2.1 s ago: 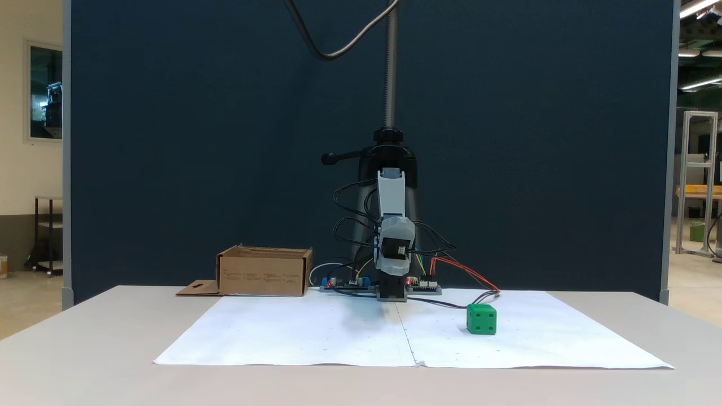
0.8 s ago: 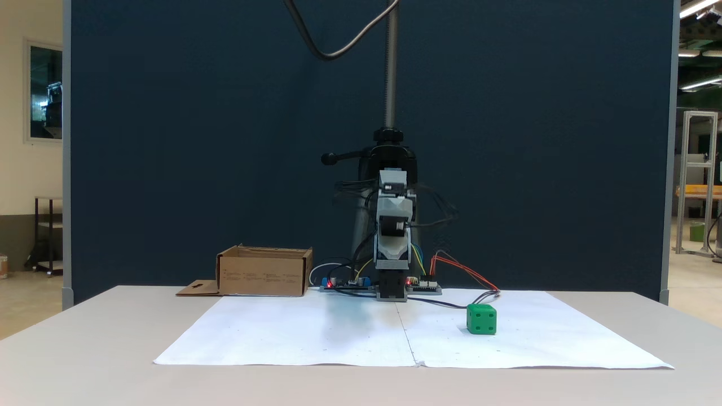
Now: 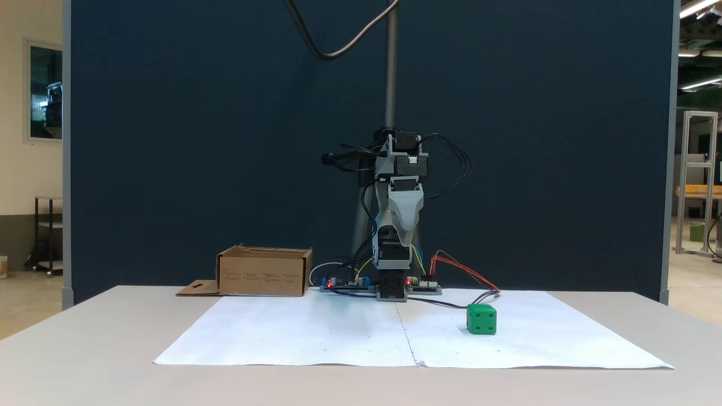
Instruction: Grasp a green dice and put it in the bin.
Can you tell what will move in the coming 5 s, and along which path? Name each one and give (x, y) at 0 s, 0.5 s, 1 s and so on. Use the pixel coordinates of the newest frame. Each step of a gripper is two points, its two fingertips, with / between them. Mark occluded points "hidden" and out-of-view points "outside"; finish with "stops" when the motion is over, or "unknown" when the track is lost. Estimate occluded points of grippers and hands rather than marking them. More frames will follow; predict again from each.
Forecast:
grey robot gripper: (407, 233)/(406, 235) (423, 250)/(421, 250) (455, 253)/(448, 257) (480, 252)/(469, 260) (486, 266)/(474, 270) (491, 280)/(479, 283) (486, 295)/(476, 294) (485, 304)/(476, 303) (484, 313)/(475, 309) (482, 321)/(474, 315) (480, 330)/(473, 321)

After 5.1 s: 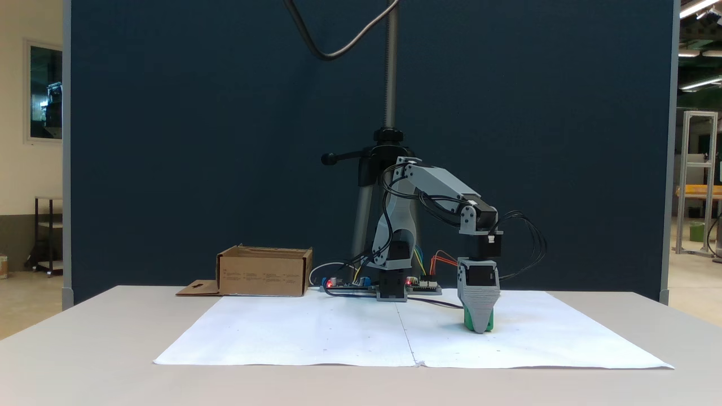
green dice: (478, 317) (481, 276) (453, 242) (343, 220) (279, 213) (274, 215) (270, 230) (270, 250) hidden hidden hidden
grey robot gripper: (479, 332)/(473, 323) (480, 290)/(474, 285) (450, 255)/(447, 253) (328, 228)/(344, 233) (259, 219)/(286, 227) (256, 220)/(282, 227) (254, 226)/(282, 232) (253, 231)/(286, 239) (244, 221)/(278, 233) (270, 211)/(296, 231) (360, 224)/(369, 244)

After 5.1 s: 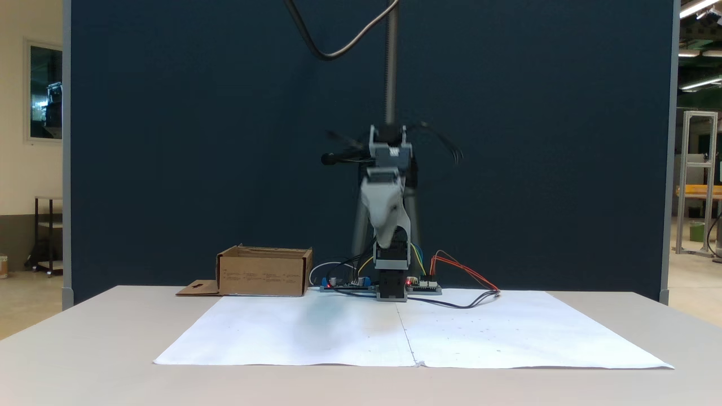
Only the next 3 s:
grey robot gripper: (378, 227)/(384, 247) (400, 223)/(399, 255) (388, 194)/(390, 240) (390, 216)/(391, 261) (391, 225)/(391, 264) (391, 214)/(391, 238) (391, 203)/(391, 212)

